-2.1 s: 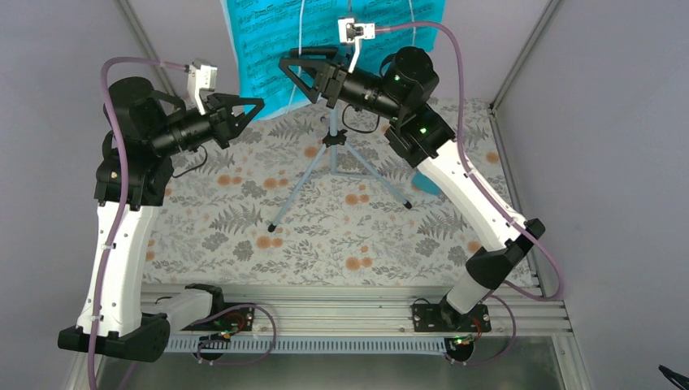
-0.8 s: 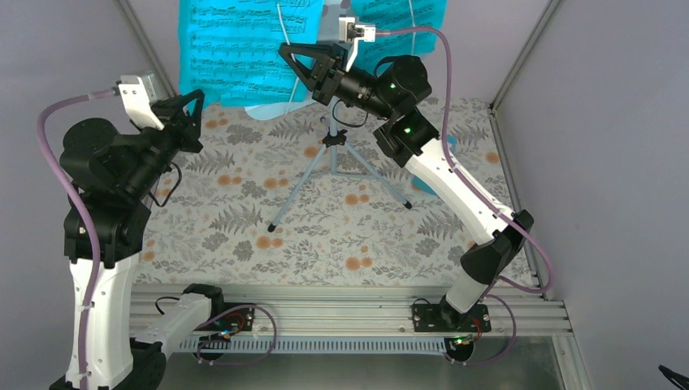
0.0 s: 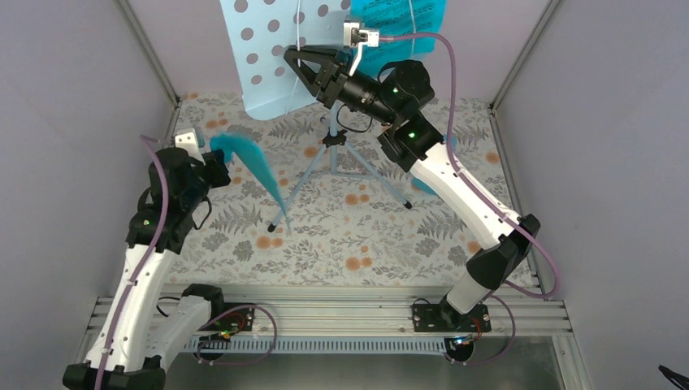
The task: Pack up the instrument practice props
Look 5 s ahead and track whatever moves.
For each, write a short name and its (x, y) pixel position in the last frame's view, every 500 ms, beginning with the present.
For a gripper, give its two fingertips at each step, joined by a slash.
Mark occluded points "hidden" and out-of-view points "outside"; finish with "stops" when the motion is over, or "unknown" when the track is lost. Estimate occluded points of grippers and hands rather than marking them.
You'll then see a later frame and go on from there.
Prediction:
turquoise sheet of music: (251, 165) (264, 220) (246, 196) (238, 204) (230, 213) (221, 204) (216, 202) stops
turquoise sheet of music: (396, 36) (396, 36) (396, 36) (396, 36) (396, 36) (396, 36) (396, 36) (396, 36) (394, 36) (384, 40) (381, 41)
light blue tripod music stand: (334, 95) (334, 95) (334, 95) (334, 95) (334, 95) (334, 95) (334, 95) (334, 95) (331, 96) (319, 100) (315, 101)
robot's left gripper: (220, 152)/(221, 152) (226, 184)/(227, 183) (223, 170)/(223, 170) (207, 158)/(207, 158) (183, 169)/(183, 169) (210, 157)/(211, 156) (205, 142)/(233, 141) (178, 126)/(217, 124) (178, 134)/(218, 134) (157, 137)/(201, 132) (96, 106)/(153, 96)
robot's right gripper: (288, 53)/(290, 50) (298, 68)/(313, 49) (352, 86)/(375, 61) (376, 101)/(411, 90) (373, 109)/(409, 100) (383, 112)/(420, 107) (383, 135)/(420, 131) (374, 154)/(398, 154) (374, 165)/(387, 169) (366, 187)/(380, 189) (399, 149)/(422, 155)

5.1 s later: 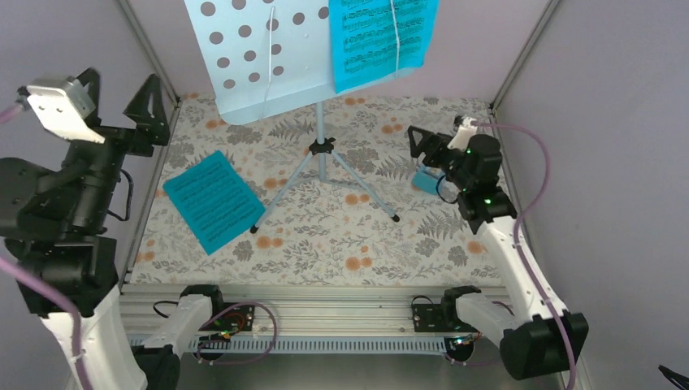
turquoise sheet of music: (381, 41) (394, 40) (403, 40) (404, 40) (402, 41) (402, 37) (422, 33) (408, 33) stops
light blue tripod music stand: (315, 101) (328, 105) (337, 107) (338, 108) (336, 108) (335, 90) (355, 76) (344, 79) stops
robot's left gripper: (102, 70)/(160, 76) (222, 71)/(244, 85) (289, 65)/(310, 85) (264, 76)/(291, 95) (256, 85)/(285, 105) (222, 81)/(266, 103) (206, 80)/(254, 100) (241, 82)/(282, 106) (283, 70)/(313, 93) (321, 54)/(346, 70) (332, 49)/(354, 58)
robot's right gripper: (410, 129)/(436, 135) (409, 95)/(433, 87) (388, 116)/(407, 101) (343, 158)/(357, 137) (326, 128)/(328, 125) (328, 109)/(333, 107) (347, 94)/(352, 93) (336, 96)/(348, 95) (345, 126)/(377, 124) (427, 99)/(455, 108) (440, 52)/(468, 53)

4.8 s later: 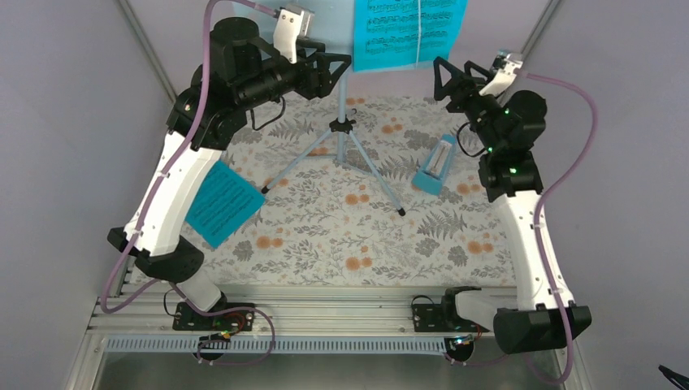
turquoise sheet of music: (408, 33) (408, 33) (408, 33) (408, 33) (407, 33) (405, 33) (379, 40) (354, 72) (339, 132) (301, 172) (259, 185)
robot's left gripper: (326, 49)/(350, 60) (340, 49)/(359, 56) (348, 55)/(364, 60) (367, 55)/(379, 59) (374, 55)/(374, 56) (372, 57)/(372, 57) (363, 74)/(363, 75) (322, 124)/(322, 125) (301, 188)/(301, 188) (260, 196)/(261, 195) (227, 200)/(227, 200)
robot's right gripper: (438, 60)/(466, 64) (424, 42)/(448, 37) (405, 41)/(424, 33) (401, 33)/(418, 22) (399, 28)/(408, 22) (407, 25)/(408, 24) (407, 25)/(410, 22) (404, 28)/(411, 24) (394, 46)/(421, 29) (408, 58)/(441, 46) (419, 69)/(456, 62)

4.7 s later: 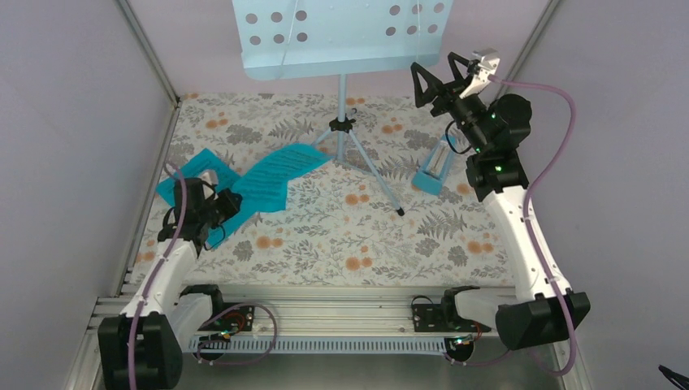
turquoise sheet of music: (272, 180) (248, 190) (230, 185) (228, 188) (228, 189) (228, 189) (228, 189) (222, 189) stops
light blue tripod music stand: (344, 79) (344, 79) (344, 79) (344, 79) (344, 79) (344, 79) (344, 79) (334, 85) (327, 92) stops
robot's left gripper: (240, 197)/(240, 197) (215, 204)/(216, 204) (208, 218)/(208, 218) (205, 225)/(212, 207) (168, 211)/(189, 187) (189, 157)/(218, 144) (189, 126)/(222, 123) (181, 123)/(217, 121) (178, 122)/(215, 120) (166, 121)/(206, 119) (165, 122)/(206, 120)
robot's right gripper: (415, 64)/(450, 55) (419, 72)/(455, 65) (420, 79)/(457, 73) (420, 97)/(456, 95) (389, 148)/(413, 150) (371, 172)/(389, 174) (362, 177)/(379, 175) (339, 202)/(356, 193) (347, 194)/(370, 182) (336, 164)/(352, 155) (331, 160)/(336, 158)

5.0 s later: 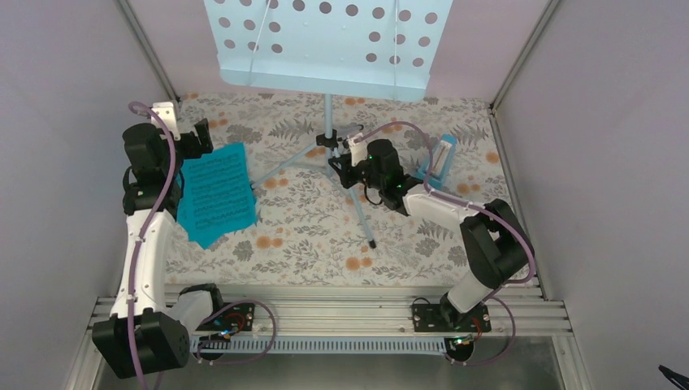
light blue tripod music stand: (327, 92) (364, 93) (374, 98) (366, 102) stops
robot's left gripper: (166, 123)/(206, 121) (165, 123)/(205, 121) (158, 127)/(198, 121) (148, 131)/(189, 123) (203, 104)/(240, 106) (224, 103)/(259, 109) (216, 101)/(254, 107) stops
robot's right gripper: (331, 160)/(334, 158) (353, 159)/(356, 159) (349, 169)/(352, 169) (336, 174)/(363, 173) (374, 164)/(397, 162) (366, 153)/(377, 163) (362, 149)/(366, 164) (359, 153)/(362, 162) (360, 156)/(360, 157) stops

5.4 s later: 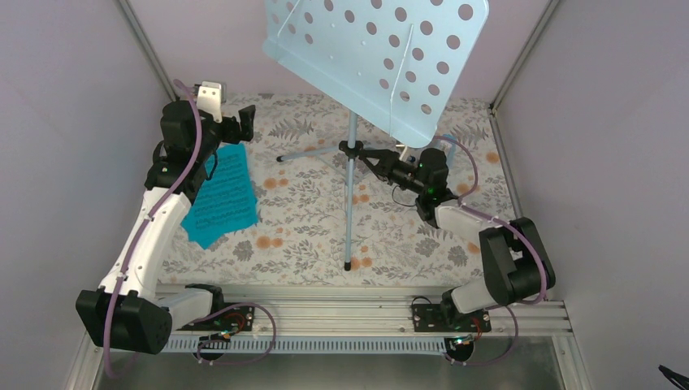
robot's right gripper: (360, 153)/(362, 155) (360, 152)/(362, 154) (361, 152)/(362, 153) (362, 153)/(364, 152) (363, 148)/(367, 144) (385, 139)/(410, 133) (365, 145)/(370, 158) (365, 144)/(362, 161) (367, 139)/(362, 153) (369, 138)/(366, 148) (369, 141)/(368, 143)

